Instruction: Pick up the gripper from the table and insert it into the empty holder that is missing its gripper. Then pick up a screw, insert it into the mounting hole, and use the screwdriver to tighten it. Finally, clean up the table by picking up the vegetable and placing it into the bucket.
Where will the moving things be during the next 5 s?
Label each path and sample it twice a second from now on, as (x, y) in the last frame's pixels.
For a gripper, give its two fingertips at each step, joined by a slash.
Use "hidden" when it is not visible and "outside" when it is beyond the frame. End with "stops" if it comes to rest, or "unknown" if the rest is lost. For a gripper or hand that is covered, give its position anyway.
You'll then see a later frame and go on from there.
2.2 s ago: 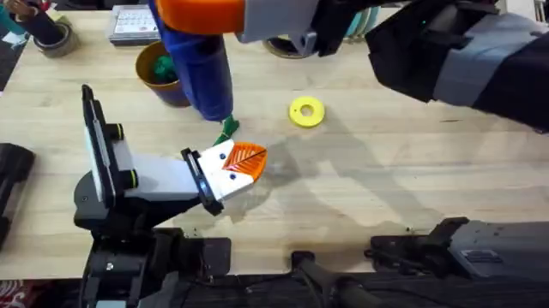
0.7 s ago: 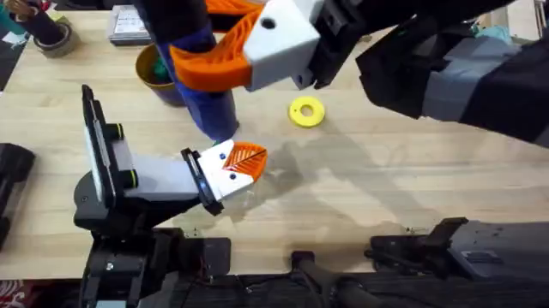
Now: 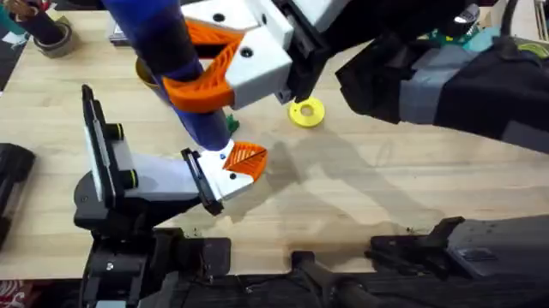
blue electric screwdriver: (173, 67) (174, 77) (174, 80) (174, 82) (175, 83) stops
right gripper: (163, 80)/(166, 32) (171, 97)/(170, 48) (172, 103)/(169, 54) (171, 106)/(168, 57) stops

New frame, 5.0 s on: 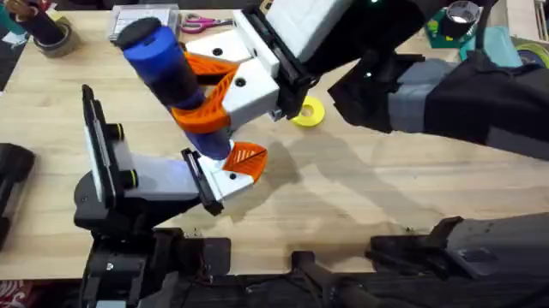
blue electric screwdriver: (177, 87) (177, 87) (208, 21) (301, 24) (366, 42) (383, 79) (387, 98) stops
left gripper: (265, 149)/(267, 151) (265, 149)/(267, 151) (265, 149)/(267, 151) (265, 149)/(267, 151) (265, 149)/(267, 151) (265, 149)/(267, 151) (261, 142)/(268, 151) (249, 125)/(270, 149) (238, 108)/(272, 147) (205, 85)/(250, 115) (167, 61)/(223, 75)
right gripper: (171, 108)/(167, 61) (171, 108)/(167, 61) (178, 0)/(189, 0) (275, 18)/(291, 2) (341, 48)/(356, 25) (359, 89)/(367, 69) (366, 100)/(369, 81) (363, 79)/(362, 60) (361, 58)/(356, 40) (376, 57)/(391, 40) (395, 61)/(437, 44)

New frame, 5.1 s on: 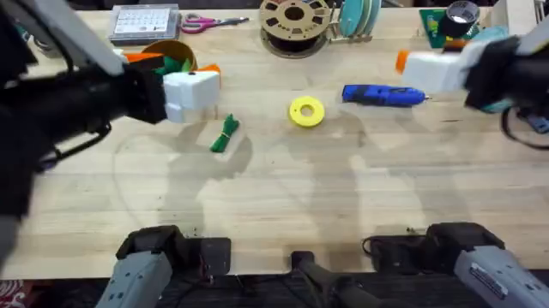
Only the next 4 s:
green toy vegetable bundle: (225, 134) (225, 134) (225, 134) (225, 134) (225, 134) (224, 134) (195, 73) (154, 52) (171, 61)
left gripper: (160, 56)/(217, 67) (166, 80)/(222, 92) (172, 105)/(227, 118) (197, 120)/(247, 133) (203, 128)/(249, 140) (216, 134)/(232, 139) (191, 70)/(201, 73) (152, 47)/(163, 49) (133, 43)/(178, 44)
right gripper: (399, 62)/(446, 45) (390, 85)/(434, 71) (381, 108)/(421, 97) (379, 113)/(419, 102) stops

